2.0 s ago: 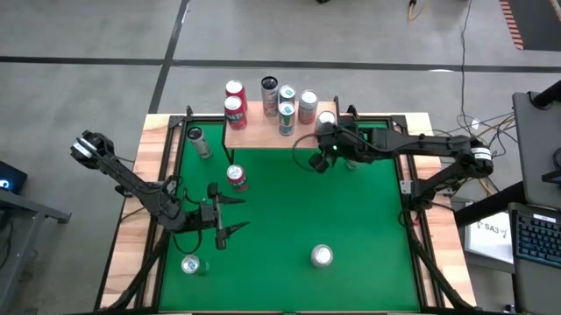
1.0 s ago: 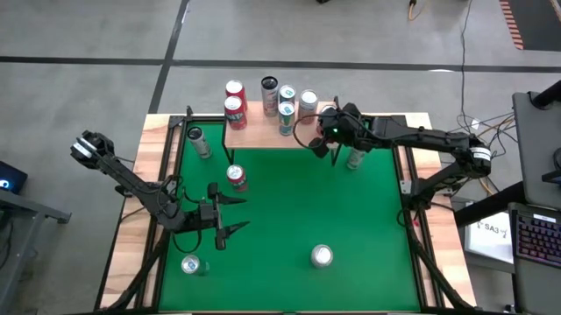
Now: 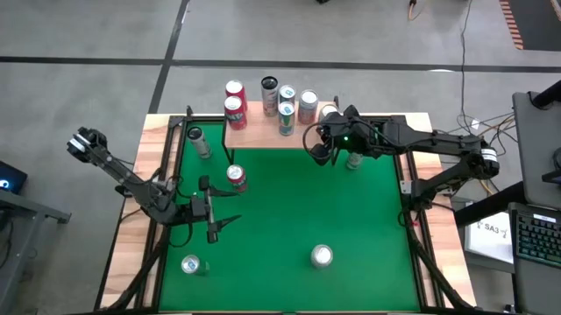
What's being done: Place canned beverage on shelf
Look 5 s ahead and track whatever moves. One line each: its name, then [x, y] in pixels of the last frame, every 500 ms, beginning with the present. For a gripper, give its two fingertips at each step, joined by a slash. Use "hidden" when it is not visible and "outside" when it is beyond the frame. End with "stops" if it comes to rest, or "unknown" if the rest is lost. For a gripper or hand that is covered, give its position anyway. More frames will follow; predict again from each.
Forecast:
robot's left gripper: [238, 195]/[241, 214] [236, 193]/[239, 212] [238, 194]/[238, 199] [230, 190]/[230, 190] [228, 188]/[228, 188] [227, 188]/[227, 188] [227, 187]/[227, 187] [227, 186]/[227, 186] [235, 195]/[235, 195] stops
robot's right gripper: [316, 130]/[316, 130] [317, 131]/[317, 131] [319, 133]/[319, 133] [321, 129]/[321, 129] [324, 124]/[324, 124] [328, 125]/[328, 125] [327, 121]/[327, 121] [316, 140]/[316, 140] [311, 171]/[311, 171] [304, 178]/[304, 178] [280, 177]/[280, 177]

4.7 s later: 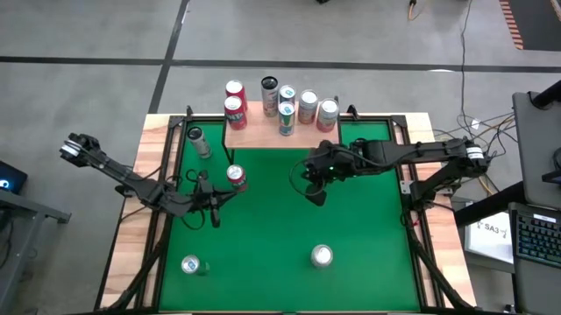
red soda can: [237, 179] [237, 179] [237, 179] [237, 179] [237, 179] [237, 179] [239, 180] [240, 182] [240, 180] [238, 164] [238, 141]
robot's left gripper: [236, 193]/[236, 193] [236, 193]/[236, 193] [236, 194]/[237, 195] [229, 177]/[235, 186] [222, 167]/[235, 180] [226, 170]/[239, 182] [230, 171]/[244, 182] [232, 172]/[243, 181] [232, 176]/[243, 186] [228, 156]/[240, 168] [230, 133]/[242, 145]
robot's right gripper: [300, 176]/[300, 176] [272, 176]/[272, 176] [259, 183]/[259, 183] [263, 186]/[263, 186] stops

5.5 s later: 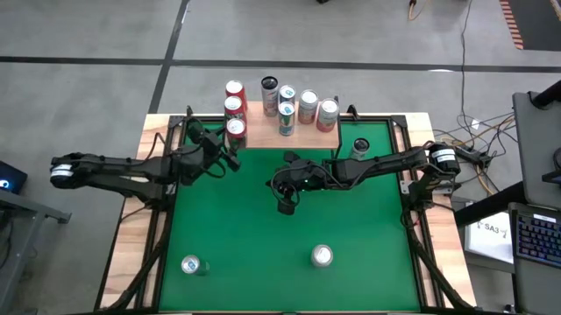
robot's left gripper: [229, 126]/[241, 137] [230, 122]/[243, 131] [230, 122]/[244, 132] [229, 121]/[244, 132] [227, 115]/[243, 127] [229, 120]/[244, 134] [229, 148]/[239, 166] [222, 154]/[233, 170] [216, 147]/[225, 161] [222, 152]/[226, 158] [227, 156]/[230, 160]
robot's right gripper: [266, 183]/[266, 183] [266, 183]/[266, 183] [266, 183]/[266, 183] [266, 183]/[266, 183] [266, 183]/[266, 183] [265, 183]/[265, 183] [263, 171]/[263, 171] [256, 146]/[256, 146] [253, 125]/[253, 125] [251, 132]/[251, 132] [244, 137]/[244, 137]

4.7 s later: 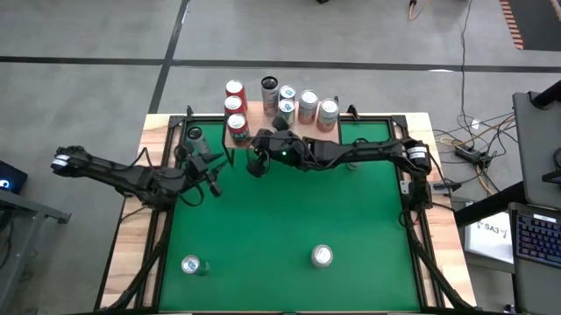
robot's right gripper: [248, 137]/[248, 137] [242, 136]/[242, 136] [239, 132]/[239, 132] [247, 117]/[247, 117] [247, 120]/[247, 120] [250, 127]/[250, 127] [247, 131]/[247, 131] [244, 133]/[244, 133] [252, 132]/[252, 132] [280, 109]/[280, 109] [319, 121]/[319, 121]

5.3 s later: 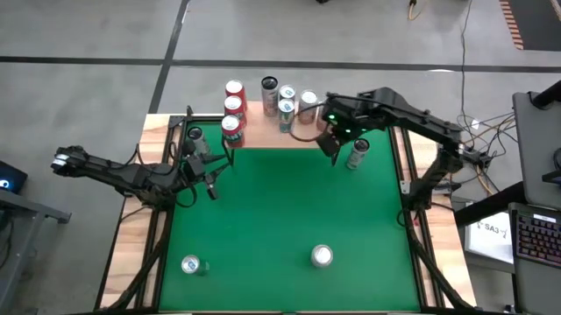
robot's right gripper: [336, 136]/[336, 136] [366, 142]/[366, 142] [356, 148]/[363, 146] [357, 143]/[371, 139] [356, 145]/[371, 140] [354, 144]/[368, 140] [353, 145]/[368, 141] [354, 145]/[368, 141] [353, 144]/[367, 141] [352, 146]/[366, 143] [350, 142]/[364, 138]

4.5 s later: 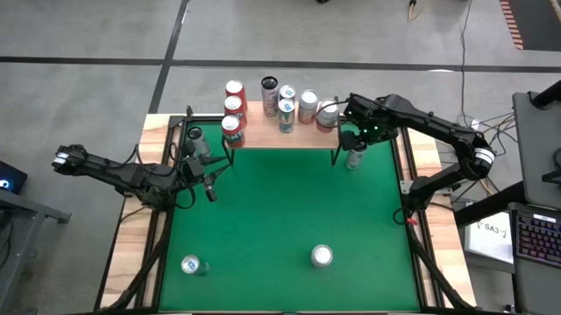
silver can with black lid: [357, 153] [357, 153] [357, 153] [357, 153] [357, 153] [357, 157] [359, 153] [358, 154] [333, 164] [286, 174] [265, 176]
robot's left gripper: [227, 158]/[229, 164] [227, 158]/[229, 164] [227, 158]/[229, 164] [227, 158]/[229, 164] [227, 158]/[229, 164] [227, 158]/[229, 164] [227, 158]/[230, 164] [230, 162]/[232, 168] [244, 177]/[246, 183] [255, 187]/[258, 195] [253, 176]/[263, 196]
robot's right gripper: [352, 146]/[366, 143] [350, 142]/[364, 138] [352, 146]/[366, 142] [352, 148]/[366, 144] [351, 150]/[365, 146] [349, 160]/[364, 155] [351, 156]/[362, 153] [360, 156]/[371, 151] [327, 169]/[335, 161] [287, 181]/[293, 170] [265, 185]/[269, 172]

